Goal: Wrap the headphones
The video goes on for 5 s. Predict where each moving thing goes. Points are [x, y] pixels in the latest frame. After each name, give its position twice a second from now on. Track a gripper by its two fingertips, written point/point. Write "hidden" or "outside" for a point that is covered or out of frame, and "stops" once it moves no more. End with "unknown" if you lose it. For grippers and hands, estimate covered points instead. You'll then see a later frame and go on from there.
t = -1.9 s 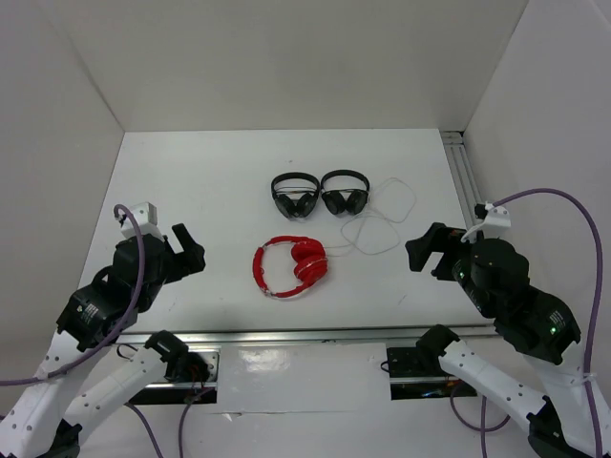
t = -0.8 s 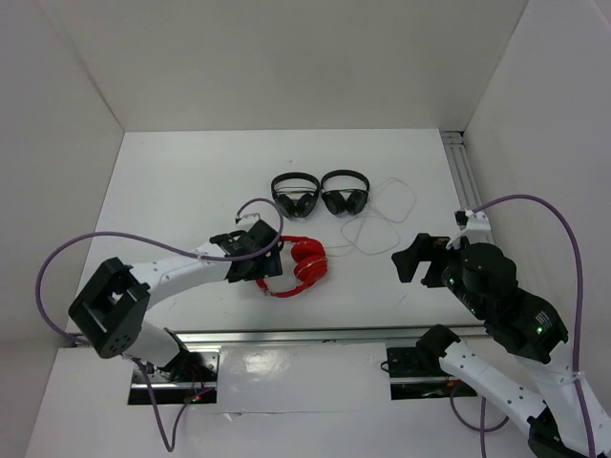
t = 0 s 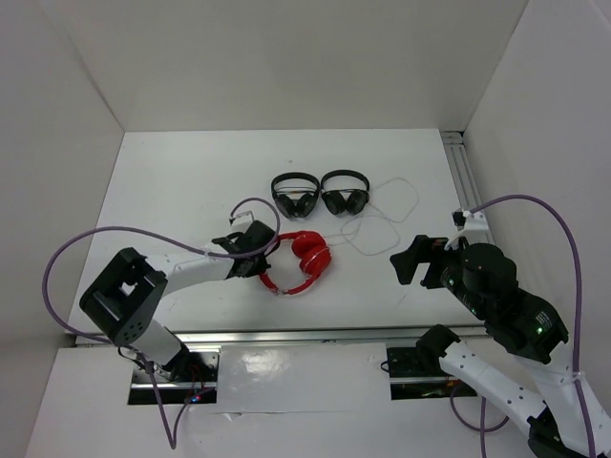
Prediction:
red headphones: [296, 261] [255, 245] [224, 258] [221, 267] [225, 264] [226, 259] [225, 254] [248, 252] [271, 241] [276, 231] [274, 211]
white headphone cable: [375, 219] [360, 235] [334, 264] [333, 274] [334, 273] [332, 271] [332, 269] [334, 262] [334, 254] [331, 249] [324, 241]
robot's left gripper: [259, 268]/[259, 268] [221, 249]/[221, 249] [171, 237]/[171, 237] [177, 245]/[177, 245] [181, 242]/[181, 242] [181, 239]/[181, 239] [175, 235]/[175, 235] [189, 240]/[189, 240] [236, 245]/[236, 245] [236, 248]/[236, 248] [239, 234]/[239, 234]
robot's right gripper: [392, 256]/[426, 254] [374, 256]/[401, 244] [338, 273]/[349, 241] [339, 296]/[341, 259] [328, 287]/[329, 253] [312, 276]/[313, 262] [309, 277]/[312, 268] [312, 264]/[312, 264] [307, 262]/[307, 262] [306, 259]/[306, 259] [289, 267]/[289, 267]

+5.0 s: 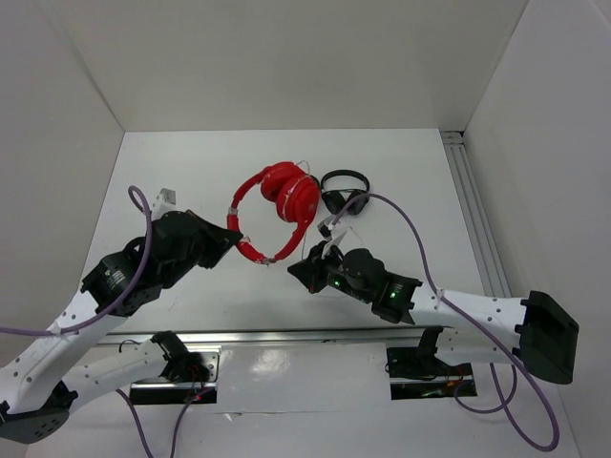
red headphones: [275, 211] [265, 211] [257, 208] [254, 205] [252, 206] [257, 216] [268, 234] [278, 247] [282, 256] [280, 268] [283, 282]
white headphone cable: [325, 240] [315, 246] [303, 249] [291, 254] [284, 255] [284, 257] [289, 265] [292, 269] [294, 268] [295, 265] [294, 263]
robot's left gripper: [239, 234]/[239, 234] [235, 241]/[235, 241] [232, 238]/[232, 238] [227, 235]/[227, 235] [221, 239]/[221, 239] [216, 230]/[216, 230] [227, 239]/[227, 239] [239, 241]/[239, 241] [244, 249]/[244, 249] [241, 255]/[241, 255] [245, 262]/[245, 262]
robot's right gripper: [289, 267]/[289, 267] [279, 277]/[279, 277] [259, 299]/[261, 296] [256, 303]/[258, 300] [254, 304]/[254, 304] [261, 272]/[261, 272] [277, 259]/[277, 259] [291, 242]/[292, 242] [290, 227]/[297, 224] [304, 205]/[313, 202] [298, 194]/[307, 191]

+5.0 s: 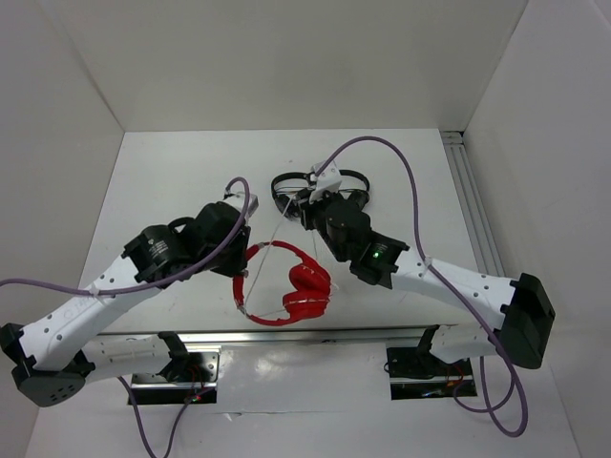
red headphones: [284, 283] [273, 281] [268, 273] [272, 267] [273, 264] [279, 260] [286, 257] [286, 252] [279, 244] [268, 221] [245, 178]
white headphone cable: [293, 262] [282, 291] [278, 292] [281, 283] [282, 279] [287, 275] [293, 272] [293, 264] [294, 249] [294, 233] [257, 208]
robot's left gripper: [245, 263]/[245, 263] [236, 259]/[236, 259] [227, 251]/[227, 251] [231, 248]/[231, 248] [231, 244]/[231, 244] [234, 243]/[234, 243] [244, 239]/[244, 239] [243, 232]/[243, 232] [235, 227]/[235, 227] [218, 206]/[218, 206] [195, 174]/[195, 174]
robot's right gripper: [297, 195]/[305, 191] [285, 211]/[299, 204] [286, 237]/[300, 220] [261, 270]/[267, 256] [284, 245]/[294, 233] [275, 266]/[280, 250] [273, 257]/[273, 257] [283, 245]/[283, 245] [297, 246]/[297, 246] [299, 263]/[299, 263] [287, 289]/[287, 289]

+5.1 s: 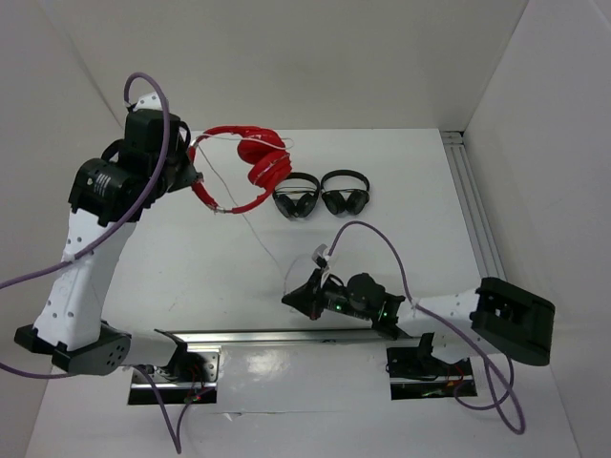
red headphones: [241, 169] [229, 184] [247, 225] [258, 248] [267, 244] [263, 259] [267, 253] [267, 235] [260, 213] [255, 204] [252, 207]
white headphone cable: [250, 203] [243, 227] [260, 241] [268, 245] [271, 241] [264, 247] [266, 241] [266, 227] [256, 214] [251, 220] [246, 225]
robot's left gripper: [192, 169]/[192, 169] [181, 183]/[181, 183] [207, 221]/[207, 221] [218, 236]/[218, 236] [220, 231]/[220, 231] [222, 236]/[222, 236] [224, 231]/[224, 231] [220, 218]/[220, 218] [216, 183]/[216, 183] [209, 166]/[209, 166] [211, 205]/[211, 205]
robot's right gripper: [282, 298]/[282, 298] [270, 316]/[270, 316] [277, 250]/[277, 250] [297, 195]/[297, 195] [291, 185]/[291, 185] [275, 216]/[275, 216] [254, 246]/[256, 240] [250, 258]/[252, 254] [253, 285]/[253, 285] [243, 325]/[243, 325] [238, 332]/[238, 332]

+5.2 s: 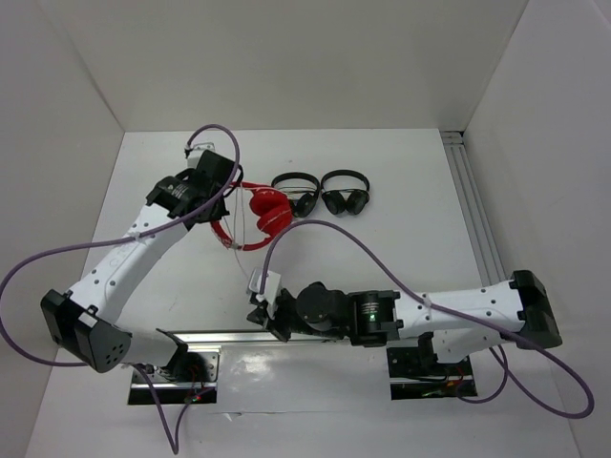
red headphones: [252, 216] [260, 251] [266, 267] [266, 266] [266, 258] [275, 251] [279, 254] [278, 248] [285, 266] [287, 273] [300, 264]
white headphone cable: [245, 226] [253, 251] [262, 258] [264, 253] [266, 246] [272, 240] [275, 245] [273, 240] [280, 259] [283, 266] [294, 259]
robot's left gripper: [210, 211]/[210, 211] [221, 238]/[221, 238] [230, 250]/[230, 250] [227, 242]/[227, 242] [225, 231]/[225, 231] [232, 231]/[232, 231] [239, 241]/[239, 241] [238, 239]/[238, 239] [248, 259]/[248, 259] [245, 267]/[245, 267] [264, 263]/[264, 263]
robot's right gripper: [247, 317]/[247, 317] [275, 264]/[275, 264] [299, 210]/[300, 209] [308, 209]/[309, 208] [294, 237]/[297, 234] [286, 249]/[291, 243] [312, 223]/[332, 217] [363, 213]/[388, 219] [375, 209]/[401, 216] [371, 213]/[397, 219] [366, 221]/[391, 226]

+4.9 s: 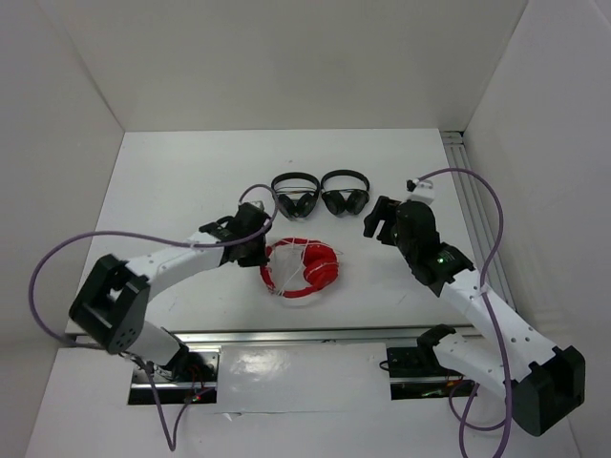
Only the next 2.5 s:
red headphones: [300, 267] [299, 255] [297, 255] [292, 262] stops
white headphone cable: [295, 262] [292, 249] [292, 249] [286, 255] stops
robot's left gripper: [264, 262]/[264, 262] [265, 252]/[265, 252] [252, 250]/[270, 246] [239, 234]/[263, 229] [215, 241]/[239, 237] [158, 285]/[186, 289]
robot's right gripper: [367, 219]/[392, 224] [363, 227]/[388, 231] [353, 231]/[382, 234] [357, 227]/[385, 227] [363, 232]/[392, 230] [395, 256]/[423, 249]

